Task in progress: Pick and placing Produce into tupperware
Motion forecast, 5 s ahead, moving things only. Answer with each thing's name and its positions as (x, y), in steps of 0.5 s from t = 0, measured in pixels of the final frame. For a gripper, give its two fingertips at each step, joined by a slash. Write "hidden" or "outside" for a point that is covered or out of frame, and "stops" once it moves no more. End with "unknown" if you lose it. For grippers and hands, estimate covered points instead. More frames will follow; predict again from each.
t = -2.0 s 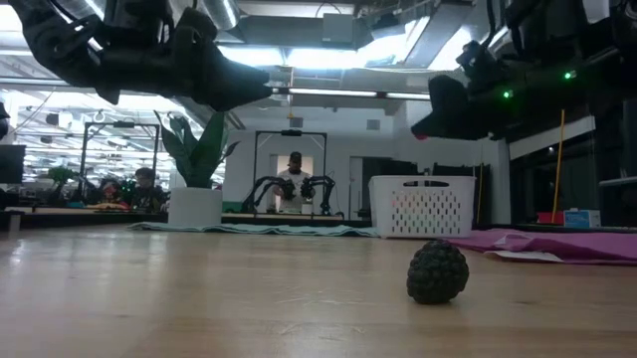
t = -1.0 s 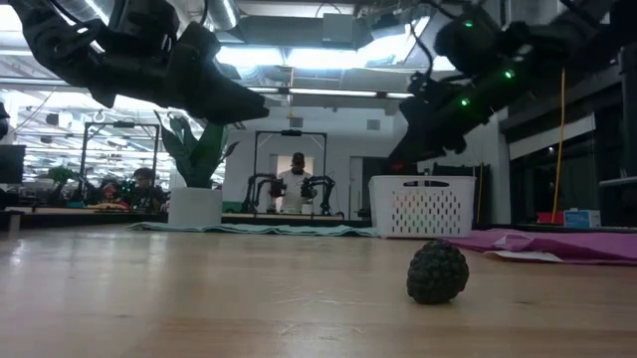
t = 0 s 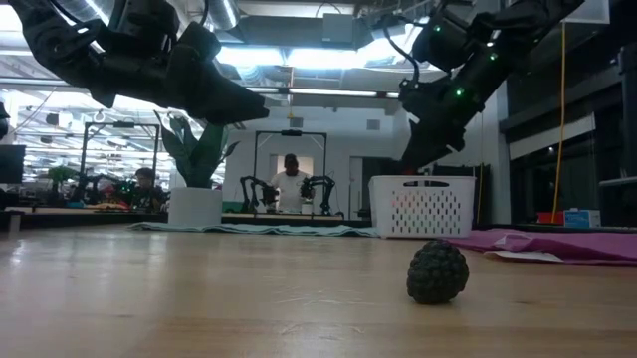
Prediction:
robot's left gripper: (269, 114)/(264, 103) (269, 115)/(263, 104) (269, 116)/(263, 104) (268, 117)/(263, 106) (266, 125)/(260, 115) (266, 122)/(258, 110) (266, 107)/(252, 91) (266, 90)/(247, 70) stops
robot's right gripper: (400, 170)/(403, 172) (394, 174)/(399, 176) (397, 174)/(403, 177) (390, 164)/(398, 168) (395, 136)/(387, 146) (379, 94)/(370, 115) (429, 72)/(404, 98) (475, 66)/(432, 104) (483, 193)/(426, 204) (532, 269)/(435, 267) (507, 324)/(413, 297)

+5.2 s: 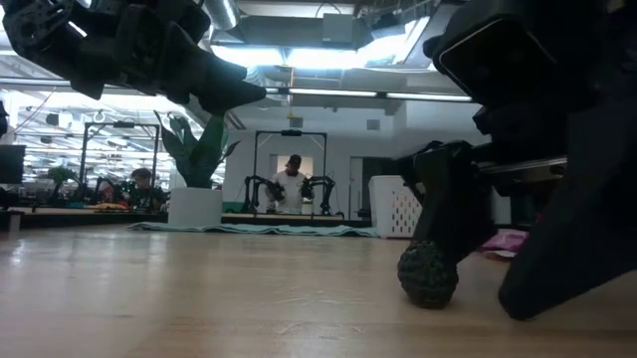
blackberry: (428, 274) (421, 272) (421, 272) (400, 261) (343, 213) (317, 152) (369, 112) hidden hidden hidden hidden
robot's left gripper: (265, 92)/(245, 73) (265, 93)/(245, 73) (265, 93)/(245, 73) (265, 93)/(245, 73) (265, 93)/(245, 73) (263, 87)/(241, 67) (269, 92)/(254, 78) (258, 102)/(246, 89) (258, 102)/(245, 90) (258, 104)/(245, 92) (255, 114)/(242, 104)
robot's right gripper: (490, 316)/(401, 289) (442, 304)/(375, 278) (431, 324)/(365, 293) (405, 306)/(367, 289) (343, 242)/(327, 237) (283, 130)/(281, 138) (355, 113)/(357, 119) (389, 116)/(394, 120) (399, 135)/(407, 138) (394, 140)/(402, 143) (401, 157)/(408, 159)

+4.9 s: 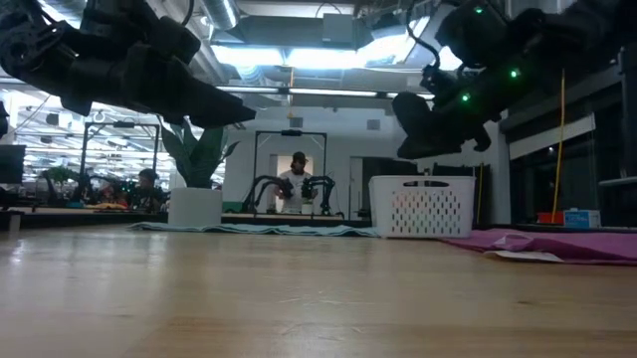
robot's left gripper: (255, 114)/(242, 103) (255, 115)/(242, 106) (255, 115)/(242, 106) (255, 115)/(242, 106) (257, 104)/(244, 93) (221, 81)/(204, 66) (189, 90)/(167, 75) (189, 91)/(172, 79) (181, 90)/(165, 78) (179, 96)/(166, 86) (179, 95)/(166, 86)
robot's right gripper: (398, 155)/(405, 157) (400, 166)/(407, 168) (404, 178)/(411, 180) (399, 186)/(411, 188) (377, 164)/(394, 170) (375, 153)/(389, 158) (368, 133)/(380, 138) (417, 69)/(413, 89) (464, 57)/(449, 76) (489, 73)/(471, 91) (485, 86)/(470, 97)

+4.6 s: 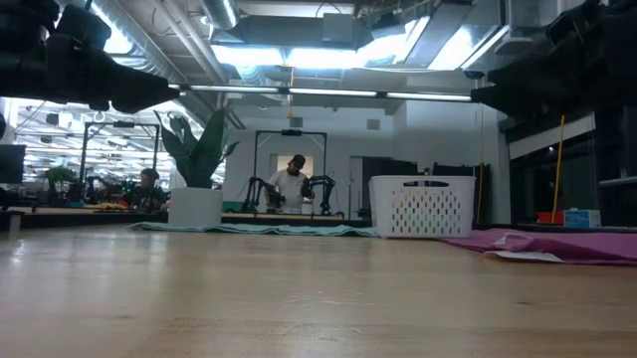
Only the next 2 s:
robot's right gripper: (488, 75)/(471, 92) (485, 86)/(470, 97) (496, 79)/(485, 98) (511, 46)/(494, 68) (513, 37)/(495, 63)

